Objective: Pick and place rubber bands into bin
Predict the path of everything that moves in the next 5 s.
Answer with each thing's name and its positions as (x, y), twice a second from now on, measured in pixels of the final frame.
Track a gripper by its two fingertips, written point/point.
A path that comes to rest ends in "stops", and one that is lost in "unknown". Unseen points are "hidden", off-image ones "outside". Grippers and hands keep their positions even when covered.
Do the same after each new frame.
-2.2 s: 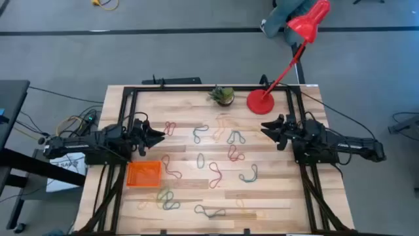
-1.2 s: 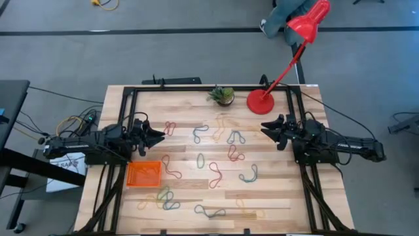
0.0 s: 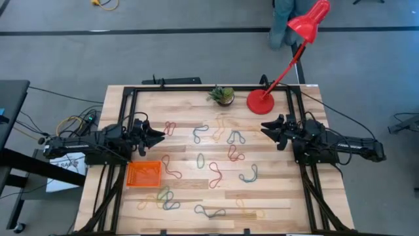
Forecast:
robot's right gripper: (260, 130)/(261, 125) (260, 130)/(261, 125) (260, 130)/(261, 125) (260, 130)/(261, 125) (260, 130)/(261, 124) (260, 130)/(261, 124) (261, 125)/(262, 120) (261, 126)/(262, 121) (261, 126)/(262, 121) (264, 121)/(265, 115) (266, 117)/(267, 113)

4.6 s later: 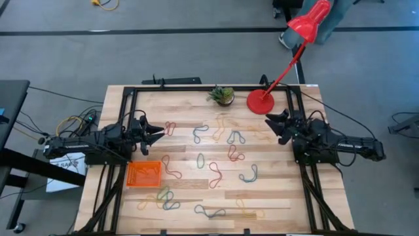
yellow rubber band: (260, 134) (260, 134) (260, 134) (260, 134) (260, 134) (260, 134) hidden hidden (206, 138) (202, 139) (197, 140)
robot's left gripper: (164, 129)/(164, 134) (164, 129)/(164, 134) (164, 128)/(164, 132) (156, 118)/(158, 122) (163, 114)/(166, 119) (165, 114)/(168, 118) (167, 116)/(169, 120) (169, 120)/(171, 125) (188, 127)/(188, 133) (194, 134)/(194, 140) (194, 136)/(194, 137)
robot's right gripper: (265, 120)/(265, 115) (268, 114)/(268, 110) (266, 118)/(267, 113) (256, 135)/(259, 131) (260, 137)/(264, 132) (261, 136)/(263, 133) (256, 133)/(256, 133) (227, 124)/(227, 124) (203, 133)/(203, 133) (191, 138)/(191, 138) (192, 136)/(192, 136)

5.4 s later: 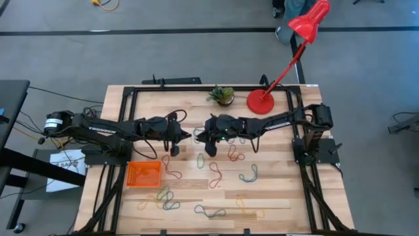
yellow rubber band: (193, 140) hidden hidden (147, 172) stops
red rubber band: hidden hidden hidden (170, 128) (170, 128) (170, 128) hidden hidden hidden hidden (177, 132)
robot's left gripper: (191, 136)/(191, 136) (170, 138)/(170, 138) (143, 161)/(143, 161) (149, 174)/(149, 176) (159, 157)/(160, 160) (160, 127)/(162, 128) (169, 127)/(171, 128) (171, 128)/(173, 129) (175, 129)/(177, 131) stops
robot's right gripper: (196, 139)/(197, 137) (202, 149)/(203, 145) (202, 149)/(203, 145) stops

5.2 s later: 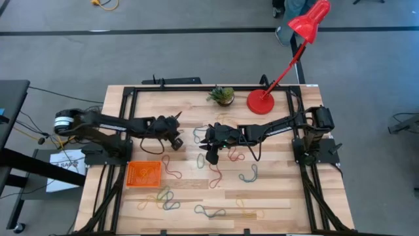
red rubber band: (177, 132) hidden (145, 170) (145, 173) stops
yellow rubber band: (221, 127) (221, 127) (221, 127) (221, 127) (221, 127) (221, 127) hidden hidden hidden (194, 142) (193, 142)
robot's left gripper: (180, 134)/(180, 134) (150, 155)/(150, 155) (143, 166)/(143, 166) (149, 169)/(149, 172) (163, 164)/(164, 167) (170, 148)/(171, 152) (171, 145)/(172, 148) (171, 146)/(172, 149) (171, 146)/(172, 149) (172, 142)/(173, 145) (176, 141)/(177, 147)
robot's right gripper: (200, 147)/(201, 143) (200, 147)/(201, 143) (200, 147)/(201, 143) (200, 147)/(201, 143) (207, 138)/(209, 135) (220, 127)/(223, 124) (222, 124)/(226, 122) (220, 123)/(223, 122) (220, 124)/(220, 124) (196, 132)/(196, 132) (193, 137)/(193, 137)

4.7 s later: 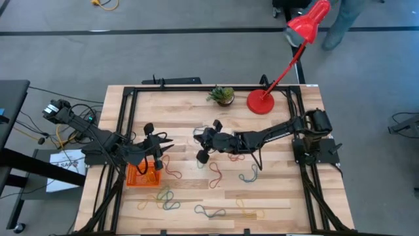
yellow rubber band: (194, 142) (190, 143) (185, 143) (185, 142) (183, 142) (181, 143) (172, 152) (160, 166) (152, 174) stops
robot's left gripper: (173, 141)/(174, 144) (177, 136)/(178, 144) (180, 139)/(181, 146) (181, 139)/(181, 145) (181, 134)/(182, 137) (180, 136)/(180, 136) (167, 168)/(167, 168) (142, 170)/(142, 170) (139, 170)/(139, 170) (137, 172)/(137, 172) (143, 167)/(143, 168)
robot's right gripper: (194, 136)/(194, 136) (190, 140)/(190, 140) (186, 137)/(186, 137) (186, 137)/(186, 137) (185, 140)/(185, 140) (186, 140)/(186, 139) (194, 142)/(196, 140) stops

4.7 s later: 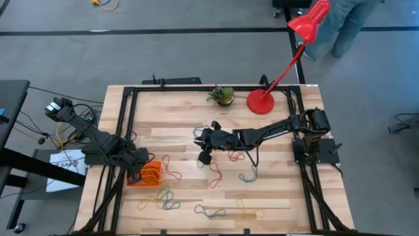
blue rubber band: (200, 133) (200, 133) (200, 133) (200, 133) (200, 133) (200, 133) (200, 133) (198, 132) (180, 140) hidden hidden
robot's left gripper: (139, 171)/(139, 171) (143, 165)/(144, 168) (165, 173)/(164, 177) (173, 154)/(173, 157) (188, 136)/(190, 139) (196, 132)/(197, 134) (196, 128)/(198, 130) (196, 131)/(196, 131) (178, 141)/(178, 141) (137, 162)/(137, 162) (138, 173)/(138, 173)
robot's right gripper: (195, 142)/(196, 140) (195, 142)/(196, 140) (195, 142)/(196, 140) (195, 142)/(196, 140) (195, 143)/(196, 140) (220, 141)/(222, 139) (218, 141)/(220, 139) (216, 142)/(218, 140) stops

